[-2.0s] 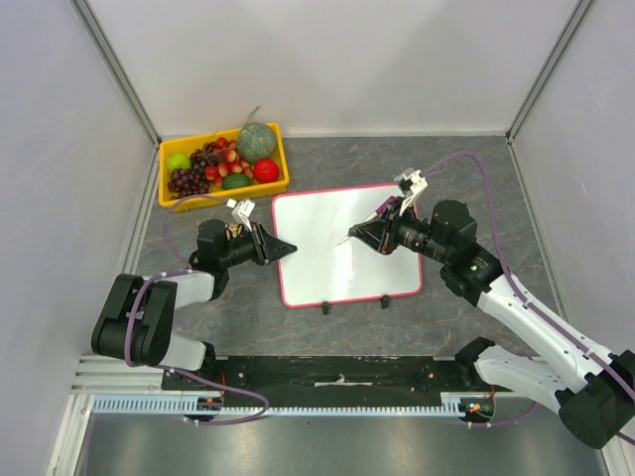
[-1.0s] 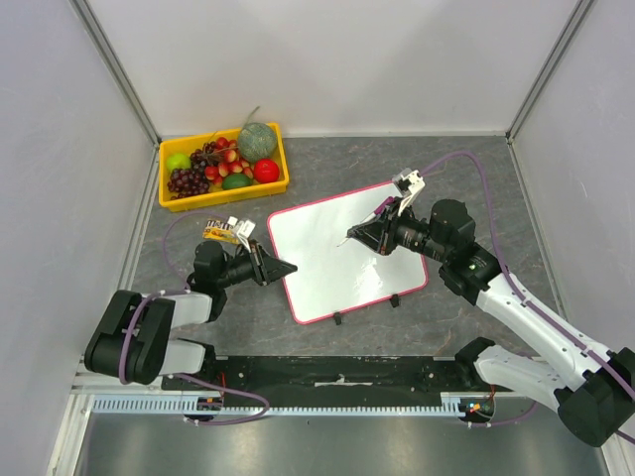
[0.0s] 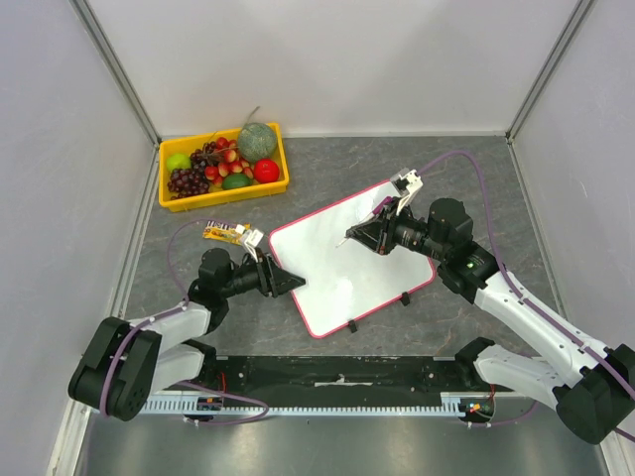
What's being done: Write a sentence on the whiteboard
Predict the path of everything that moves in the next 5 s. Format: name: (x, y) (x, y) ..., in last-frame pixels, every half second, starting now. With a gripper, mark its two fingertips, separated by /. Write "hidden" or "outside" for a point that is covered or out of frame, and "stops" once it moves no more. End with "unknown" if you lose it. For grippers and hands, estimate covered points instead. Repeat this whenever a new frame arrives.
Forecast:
pink-framed whiteboard: (353, 257) (353, 257) (357, 261) (369, 273) stops
white marker with magenta cap: (364, 222) (364, 222) (365, 221) (366, 220) (368, 221) (375, 227) (383, 232) (389, 238) (390, 239) (387, 236) (376, 232)
robot's left gripper: (296, 275)/(304, 279) (300, 255)/(301, 256) (304, 259)/(304, 259) (317, 265)/(317, 265) (315, 270)/(318, 274) (294, 256)/(306, 262) (284, 260)/(299, 265) (287, 263)/(301, 267) (289, 268)/(302, 272) (290, 272)/(303, 276) (300, 276)/(310, 280)
robot's right gripper: (349, 231)/(351, 229) (349, 230)/(351, 229) (350, 230)/(351, 228) (351, 229)/(353, 227) (351, 227)/(353, 226) (351, 227)/(353, 225) (360, 231)/(362, 230) (371, 242)/(373, 241) (372, 244)/(373, 242) (369, 241)/(371, 240) (359, 237)/(361, 235)

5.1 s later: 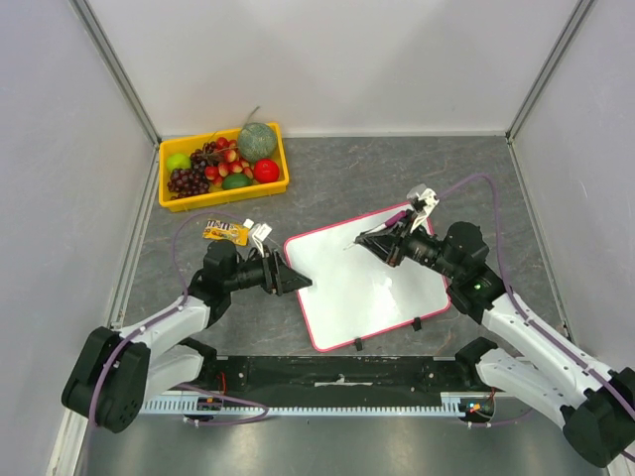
white marker with magenta cap: (375, 231) (365, 232) (355, 233) (348, 228) (346, 226) (346, 226) (350, 231) (353, 235) (349, 226) (349, 225) (353, 230)
robot's left gripper: (301, 276)/(310, 280) (312, 279)/(312, 279) stops
robot's right gripper: (358, 236)/(360, 235) (352, 234)/(354, 232) (339, 238)/(341, 235) (335, 231)/(337, 229) (333, 228)/(335, 227) (333, 229)/(335, 228) (336, 235)/(338, 233) (338, 240)/(340, 238) (335, 229)/(338, 227) (336, 228)/(338, 226) (340, 232)/(343, 230)

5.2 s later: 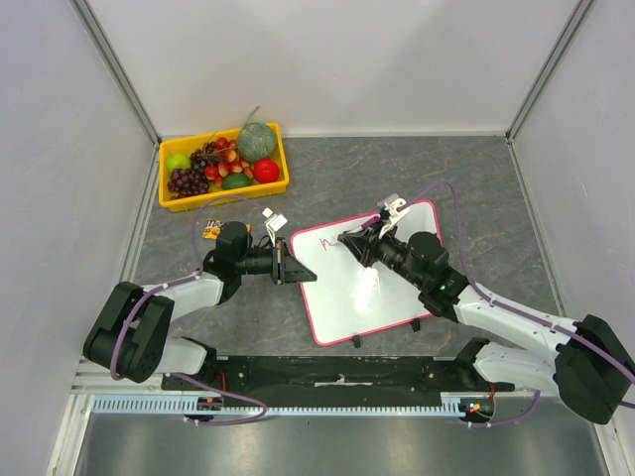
robot's right gripper: (342, 234)/(344, 233) (343, 235)/(345, 233) (343, 229)/(345, 227) (342, 225)/(344, 223) (348, 222)/(351, 221) (347, 225)/(350, 224) (345, 227)/(348, 226) (346, 233)/(348, 231) (347, 232)/(350, 231) (347, 225)/(350, 224) (347, 225)/(350, 224)

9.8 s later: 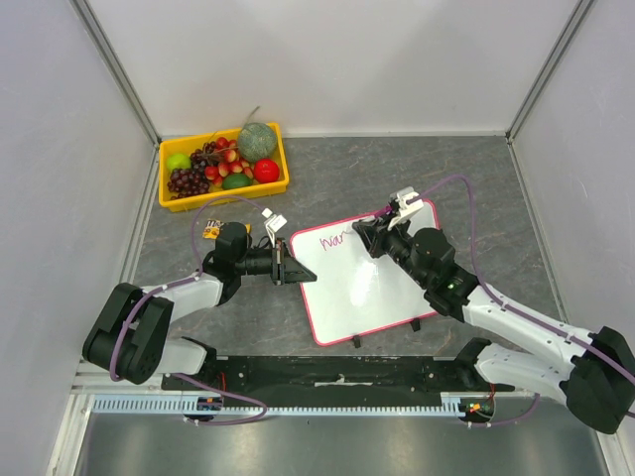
white marker with magenta cap: (369, 221) (369, 221) (370, 226) (369, 225) (370, 221) (372, 223) (373, 225) (374, 218) (377, 222) (378, 227) (389, 225)
robot's right gripper: (357, 222)/(359, 221) (357, 222)/(360, 220) (358, 227)/(360, 226) (358, 229)/(361, 227) (358, 221)/(361, 219) (361, 223)/(363, 222) (361, 226)/(364, 224) (362, 219)/(365, 218) (365, 222)/(368, 221) (366, 227)/(369, 225) (377, 225)/(380, 224)

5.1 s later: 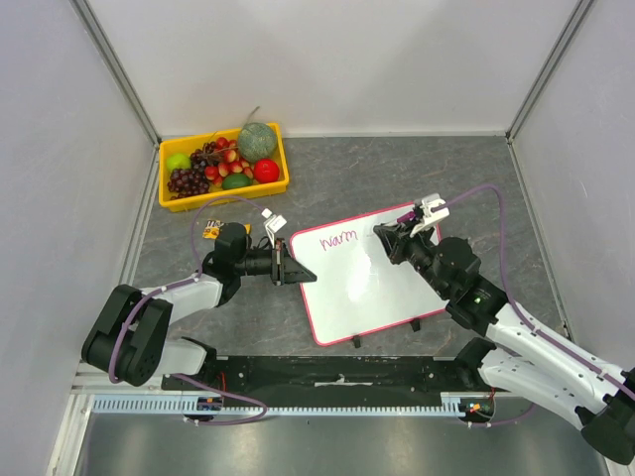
white marker with magenta cap: (391, 225) (398, 219) (389, 221) (382, 215) (380, 215) (382, 214) (384, 214) (385, 213) (383, 212) (385, 217) (386, 223)
robot's right gripper: (378, 225)/(381, 224) (384, 222)/(386, 221) (374, 225)/(377, 224) (367, 217)/(370, 216) (366, 218)/(369, 216) (367, 217)/(369, 216) (373, 214)/(376, 213) (372, 214)/(375, 213) (370, 212)/(373, 211) (372, 218)/(374, 217) (372, 226)/(374, 224)

